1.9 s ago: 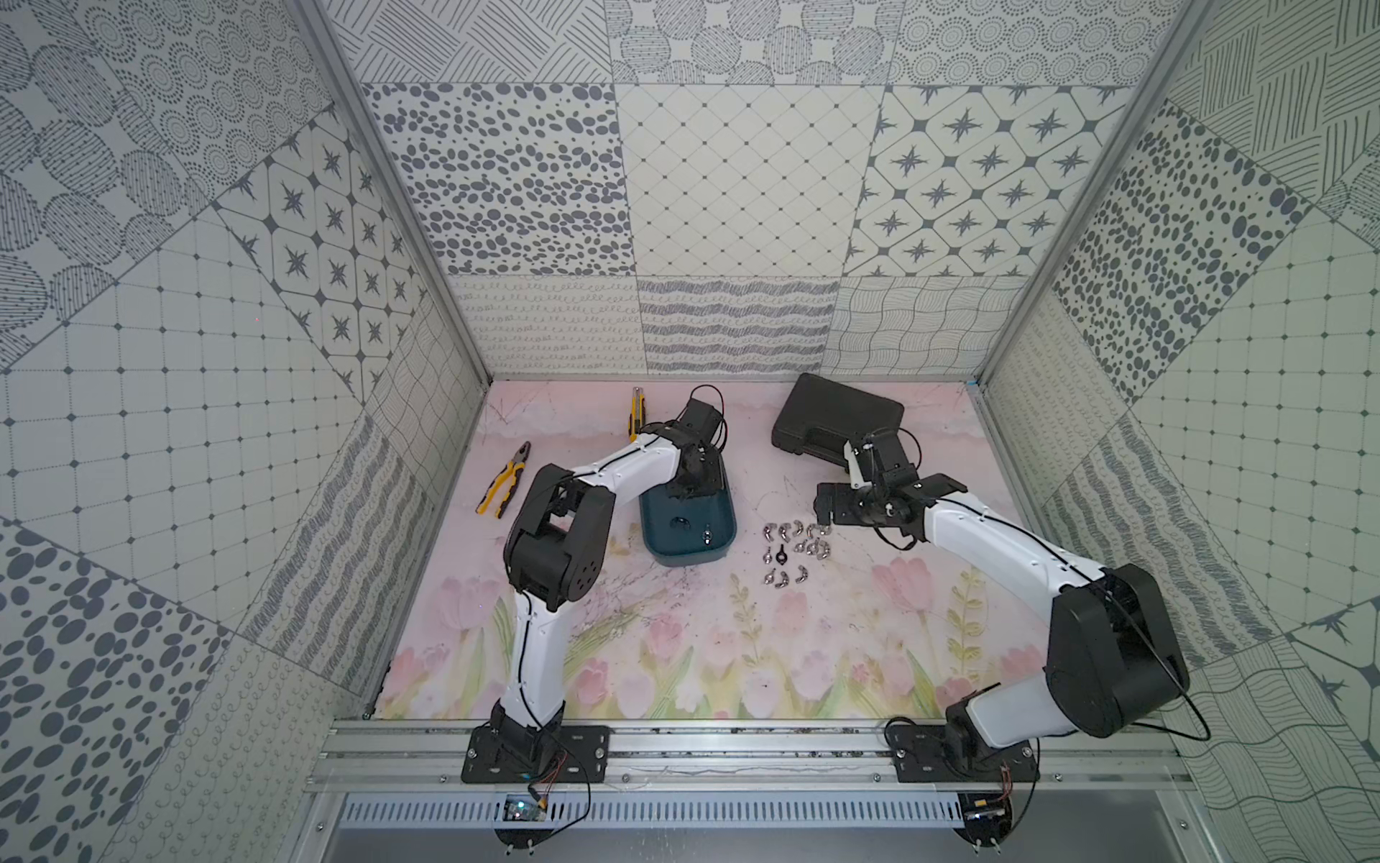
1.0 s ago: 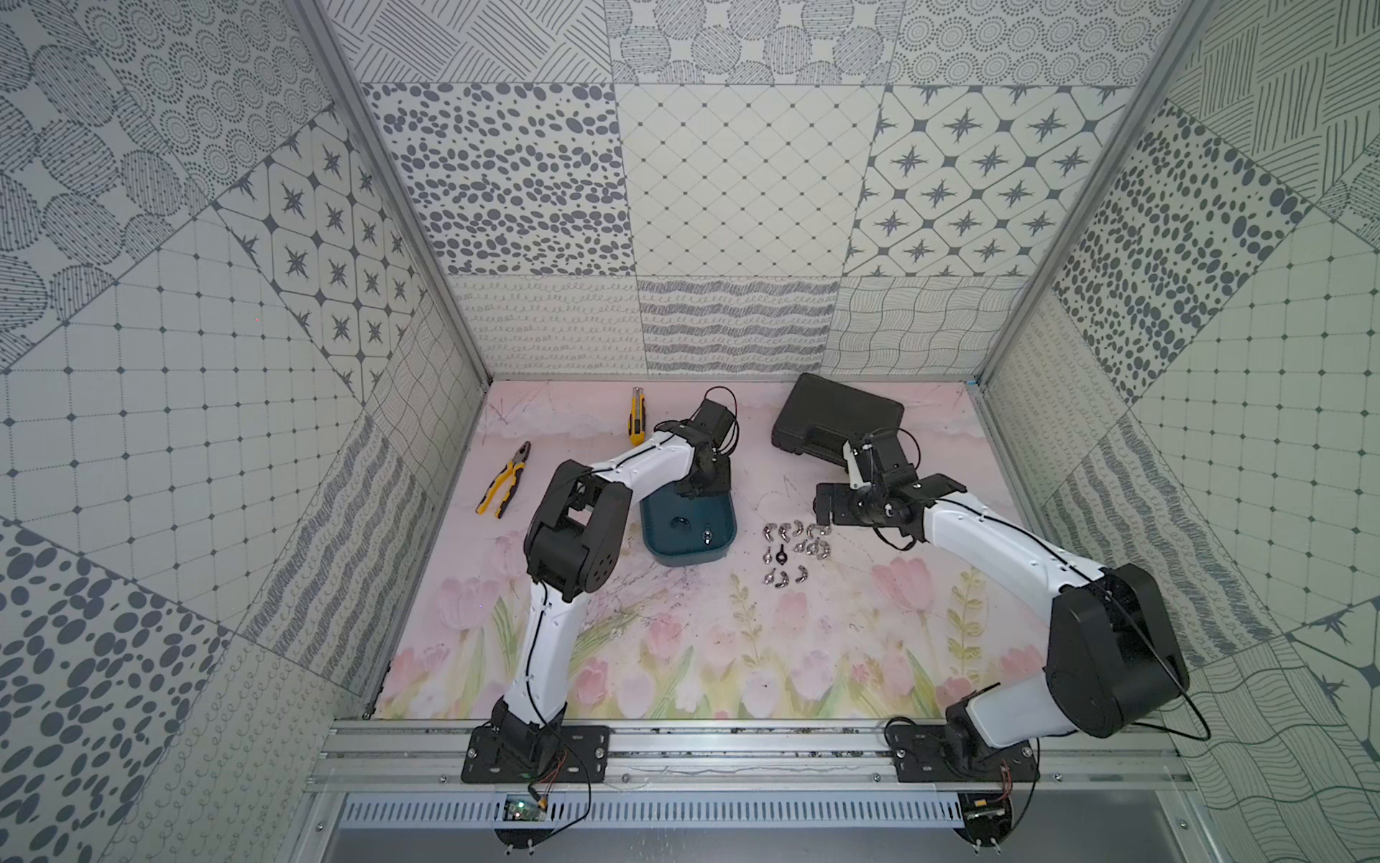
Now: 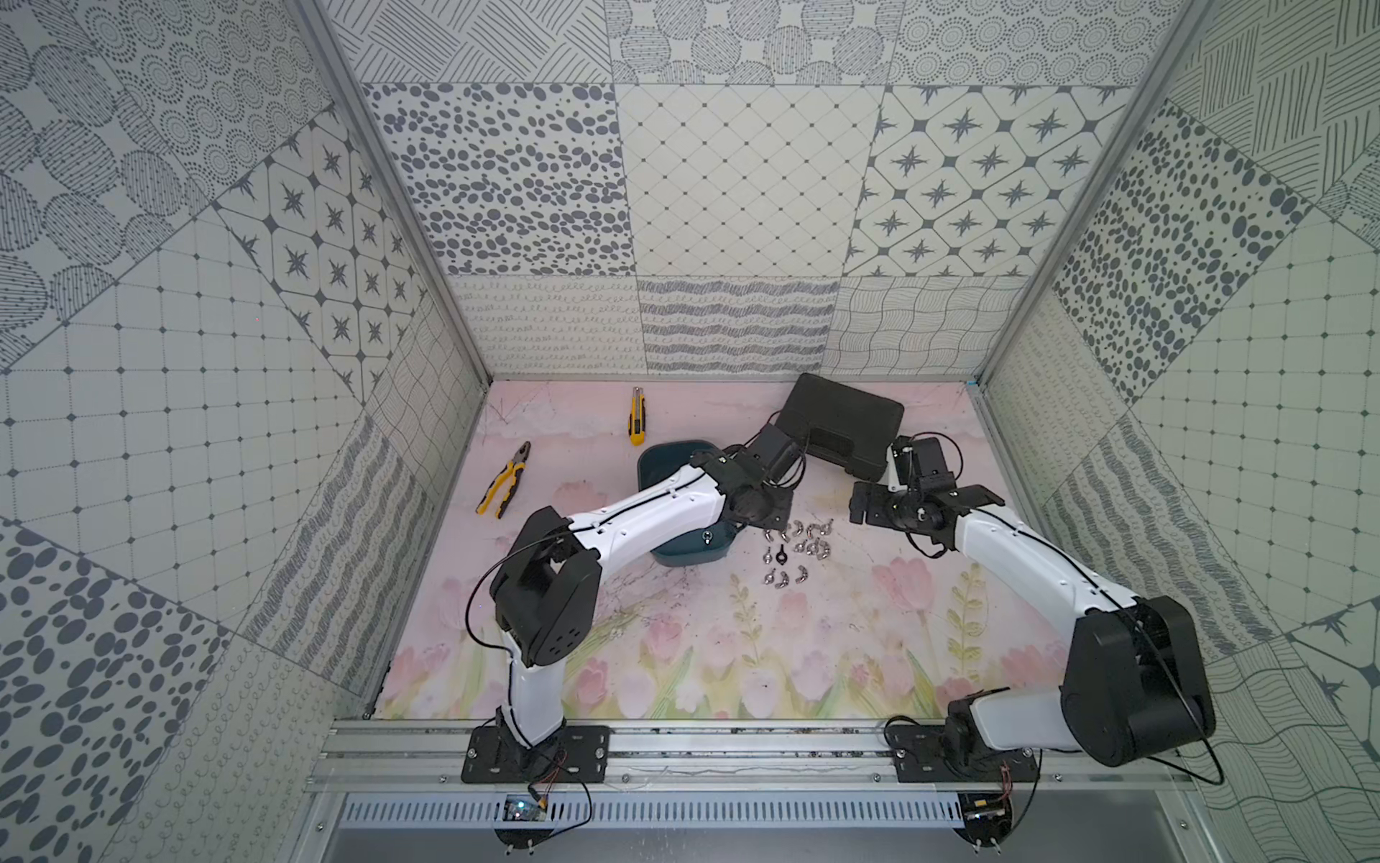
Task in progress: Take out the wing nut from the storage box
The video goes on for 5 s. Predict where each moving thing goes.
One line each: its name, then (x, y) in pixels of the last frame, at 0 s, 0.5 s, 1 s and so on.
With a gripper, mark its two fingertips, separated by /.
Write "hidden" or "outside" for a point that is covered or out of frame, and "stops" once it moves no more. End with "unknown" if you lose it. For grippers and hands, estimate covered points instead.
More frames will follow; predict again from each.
robot's left gripper: (769, 512)/(773, 513) (814, 572)/(818, 574) (811, 586)/(814, 587) (807, 574)/(820, 577) (734, 497)/(747, 495) (691, 472)/(703, 469) (694, 468)/(706, 465) (690, 476)/(699, 474) (692, 474)/(697, 472) (685, 471)/(689, 470) (752, 494)/(756, 494)

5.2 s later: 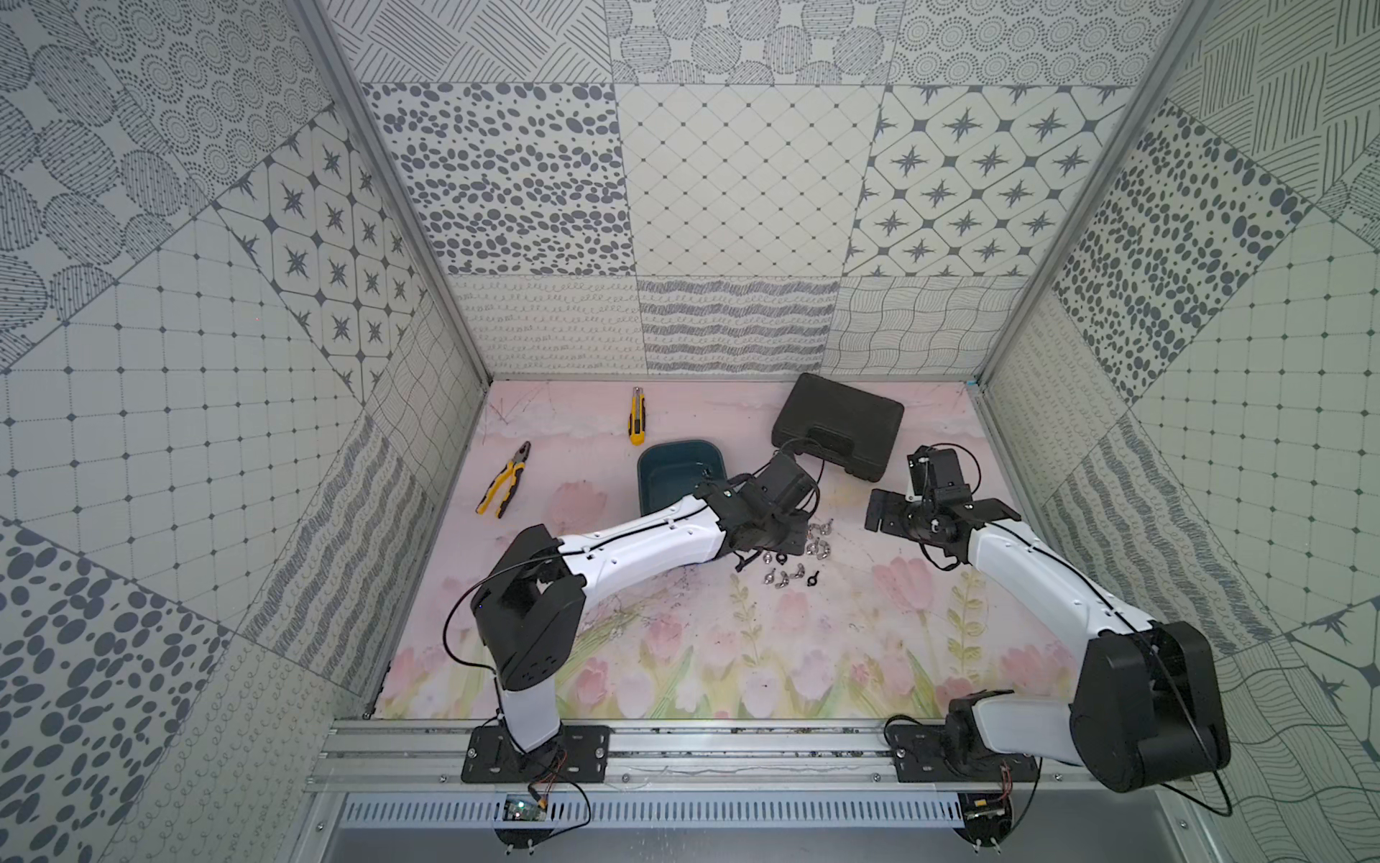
robot's left gripper: (789, 531)/(794, 532) (829, 582)/(834, 584) (826, 581)/(831, 582) (820, 575)/(828, 576) (822, 552)/(836, 554) (723, 471)/(737, 468) (696, 459)/(708, 455) (698, 472)/(709, 468) (703, 473)/(713, 470) (702, 471)/(708, 470) (694, 475)/(699, 474)
robot's right gripper: (868, 511)/(920, 524) (878, 520)/(930, 536) (878, 518)/(930, 534) (875, 519)/(927, 534) (872, 521)/(923, 535) (856, 525)/(907, 536) (849, 523)/(900, 532) (844, 516)/(894, 524) stops

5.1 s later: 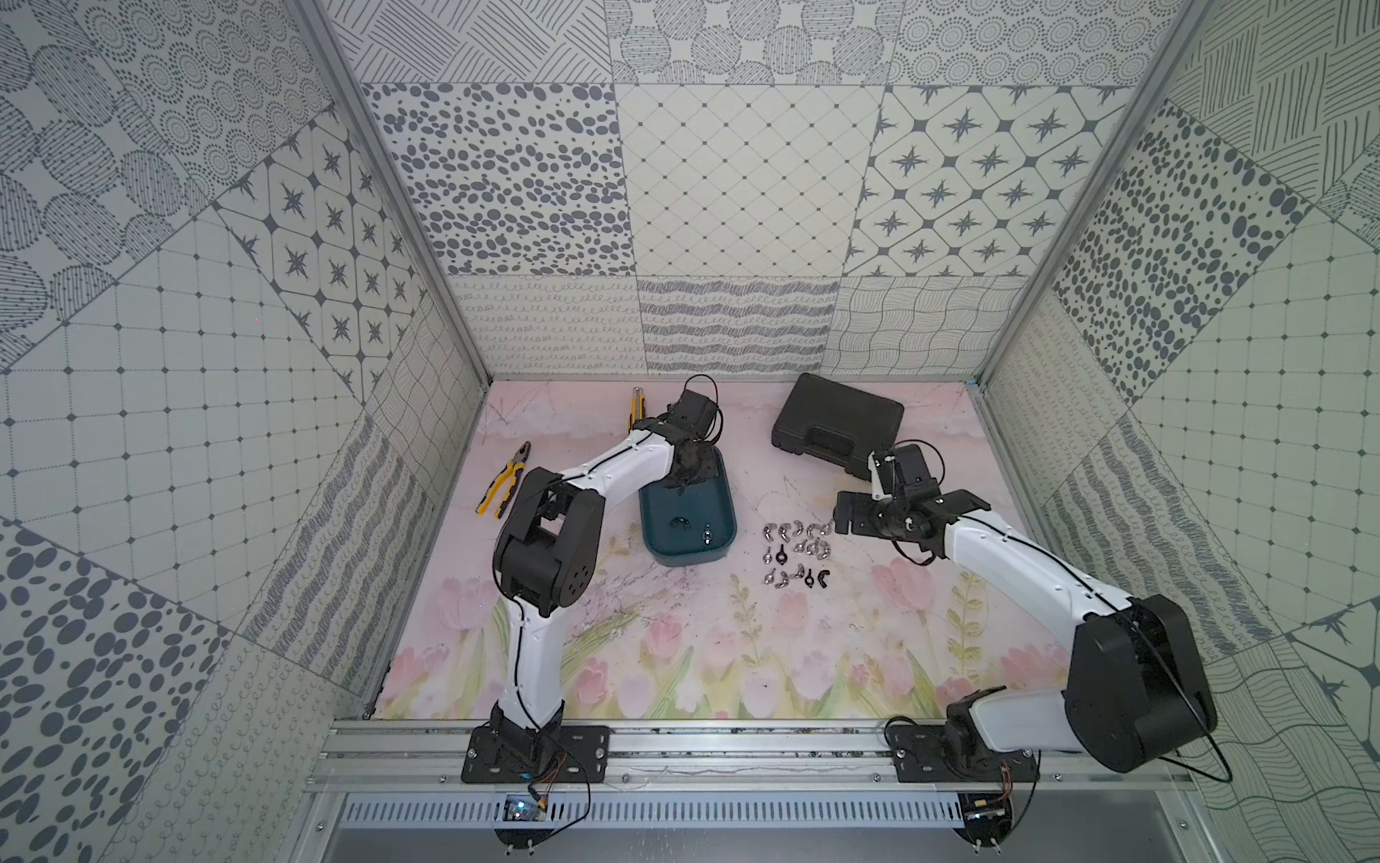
robot's left gripper: (693, 475)/(698, 474) (726, 491)/(730, 491) (763, 565)/(767, 566) (768, 601)/(772, 602) (768, 599)/(779, 602) (742, 548)/(756, 550) (674, 511)/(689, 509) (653, 500)/(666, 497) (643, 491)/(656, 487) (641, 483)/(655, 480) (628, 483)/(642, 480)
robot's right gripper: (834, 513)/(885, 520) (837, 513)/(888, 519) (845, 512)/(897, 519) (849, 520)/(901, 526) (852, 520)/(905, 527) (841, 521)/(895, 523) (776, 522)/(828, 511) (726, 516)/(761, 506) (723, 507)/(740, 502) (722, 505)/(726, 503) (706, 500)/(716, 495)

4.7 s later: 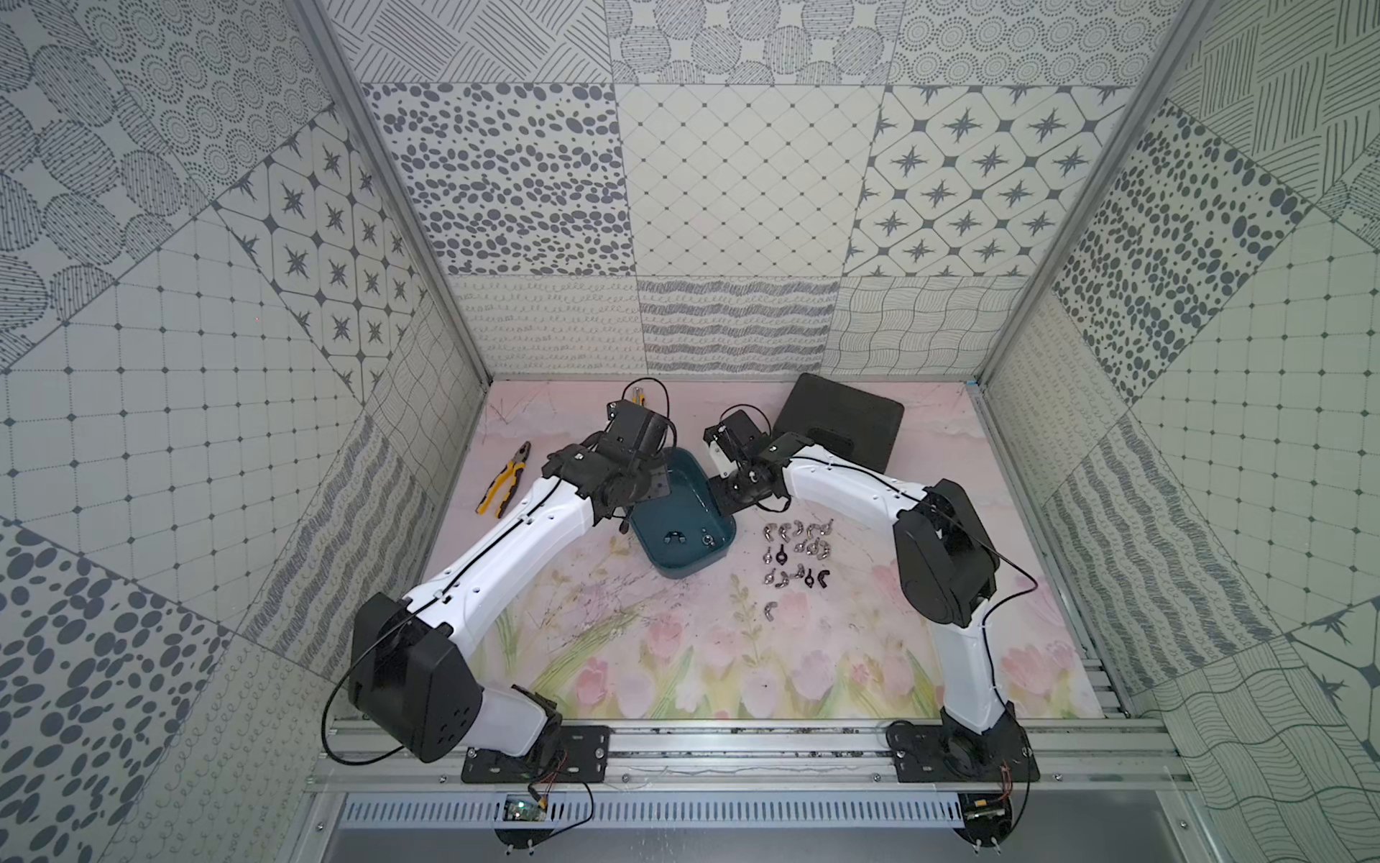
teal storage box: (677, 511) (671, 513) (666, 513) (662, 511) (664, 511) (659, 516) (653, 520) stops
robot's left gripper: (637, 480)/(651, 477) (624, 482)/(637, 478) (613, 482)/(628, 478) (614, 479)/(628, 475) (619, 475)/(633, 472) (637, 507)/(650, 506) (659, 532)/(672, 532) (674, 532)/(690, 533) stops
robot's right gripper: (716, 502)/(720, 501) (703, 502)/(724, 493) (698, 535)/(730, 532) (691, 542)/(722, 549) (710, 537)/(725, 541) (716, 529)/(725, 531) (717, 513)/(724, 513) (712, 513)/(721, 512) (712, 505)/(733, 503) (725, 486)/(750, 486) (727, 490)/(751, 491)

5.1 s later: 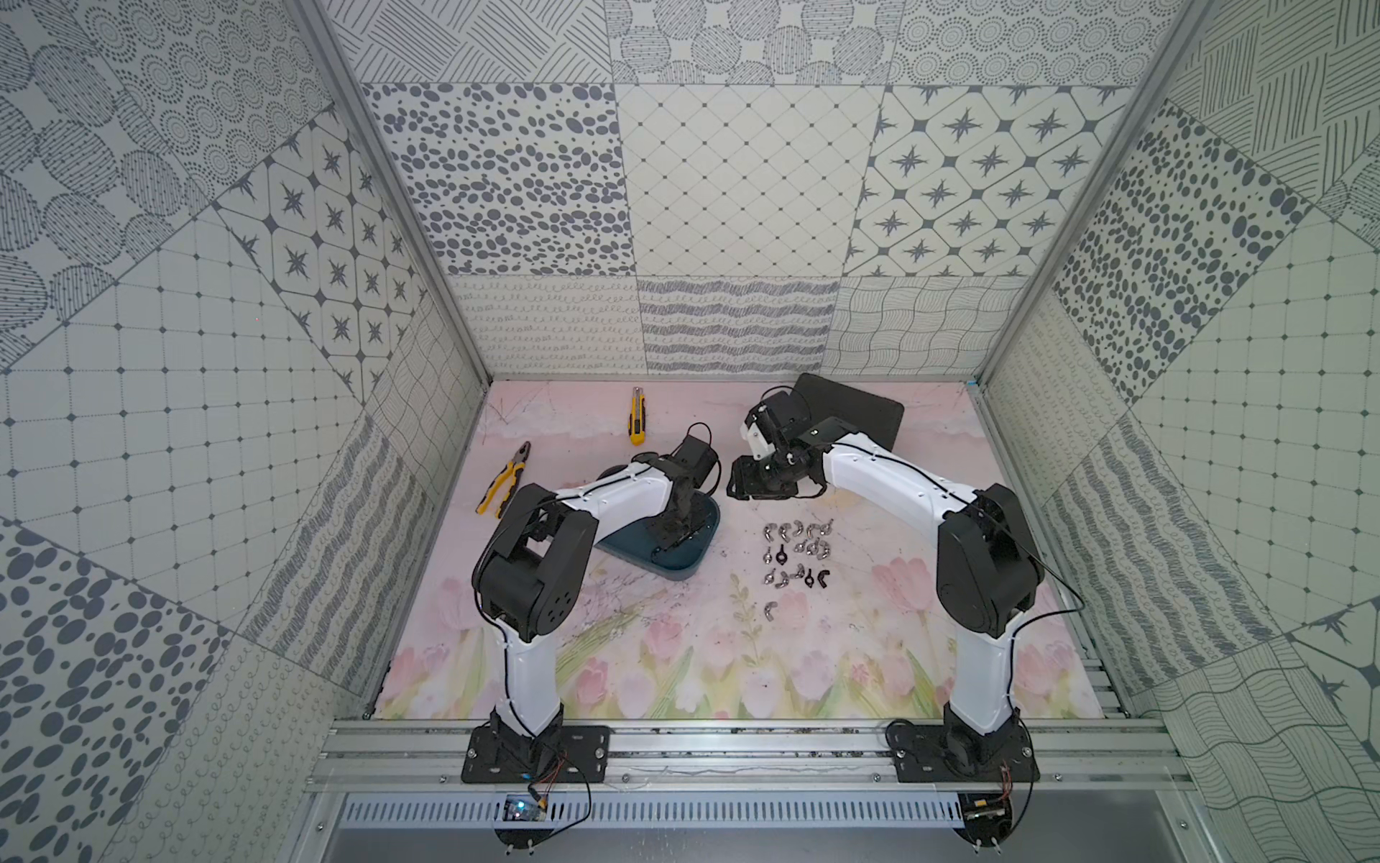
robot's left gripper: (678, 540)/(689, 531) (679, 527)/(682, 523) (678, 513)/(681, 510) (712, 487)/(716, 486) (780, 568)/(784, 568) (781, 606)/(786, 607) (780, 599)/(791, 600) (760, 550)/(775, 549) (647, 503)/(663, 497) (631, 497)/(647, 491) (628, 496)/(643, 489)
robot's right gripper: (728, 491)/(752, 492) (730, 496)/(754, 496) (743, 478)/(769, 480) (786, 477)/(822, 484) (837, 474)/(883, 491) (839, 475)/(885, 492) (837, 478)/(883, 494) (809, 490)/(856, 499) (705, 542)/(740, 543) (696, 533)/(711, 536) (701, 527)/(707, 528)

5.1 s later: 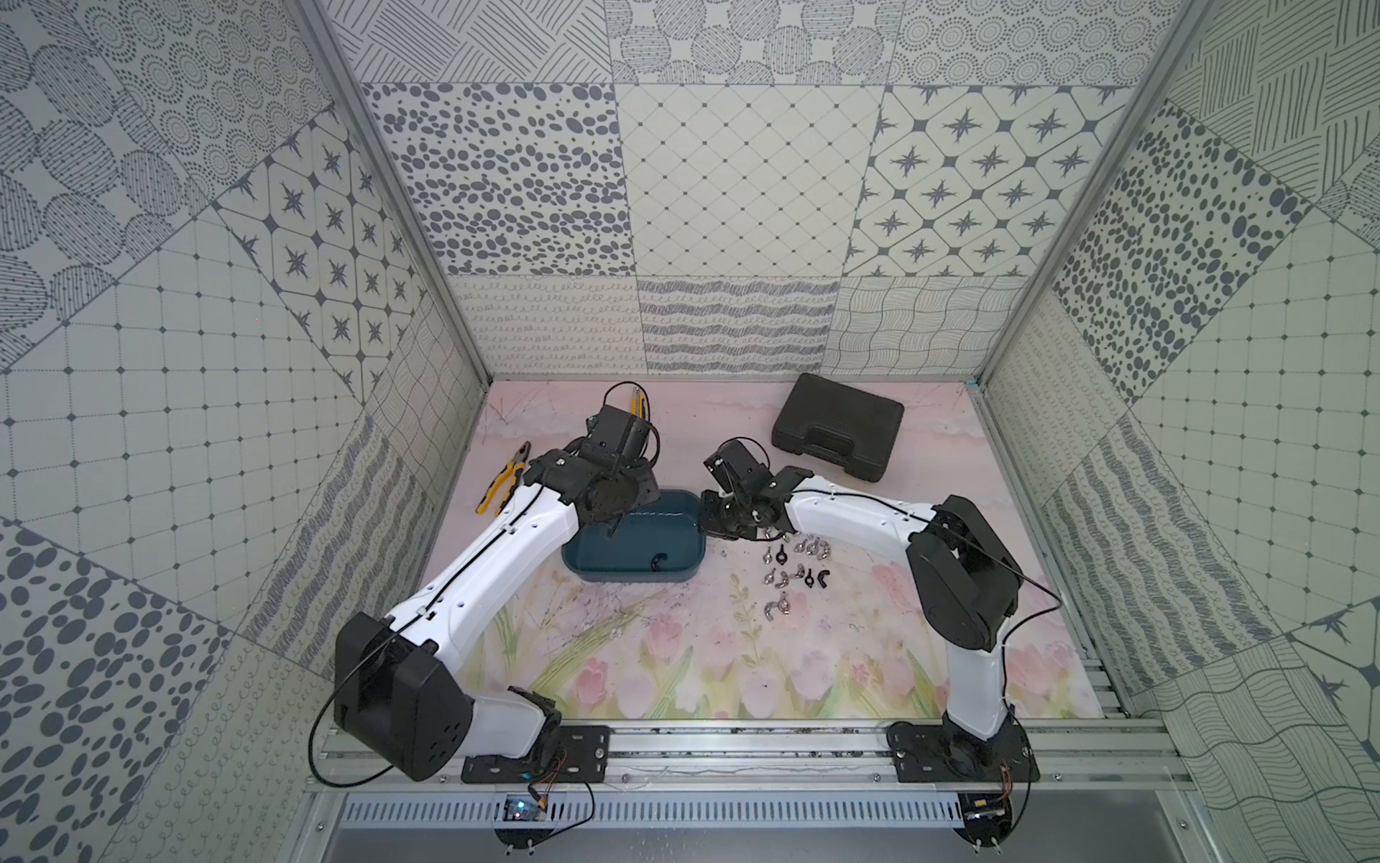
teal storage box: (634, 535) (643, 530) (647, 529) (647, 529) (647, 529) (642, 542) (632, 567) (653, 563) stops
robot's left gripper: (628, 496)/(644, 490) (644, 506)/(660, 504) (676, 549)/(696, 555) (682, 565)/(700, 577) (684, 558)/(700, 572) (690, 554)/(697, 560) (694, 536)/(700, 538) (706, 518)/(714, 518) (685, 508)/(701, 502) (662, 540)/(677, 531) (669, 549)/(682, 539)
robot's right gripper: (701, 524)/(706, 525) (709, 512)/(716, 513) (730, 482)/(755, 486) (770, 482)/(797, 488) (768, 482)/(795, 489) (767, 484)/(794, 490) (768, 490)/(794, 497) (777, 492)/(804, 499) (777, 492)/(804, 498) (777, 480)/(821, 490) (786, 477)/(830, 487)

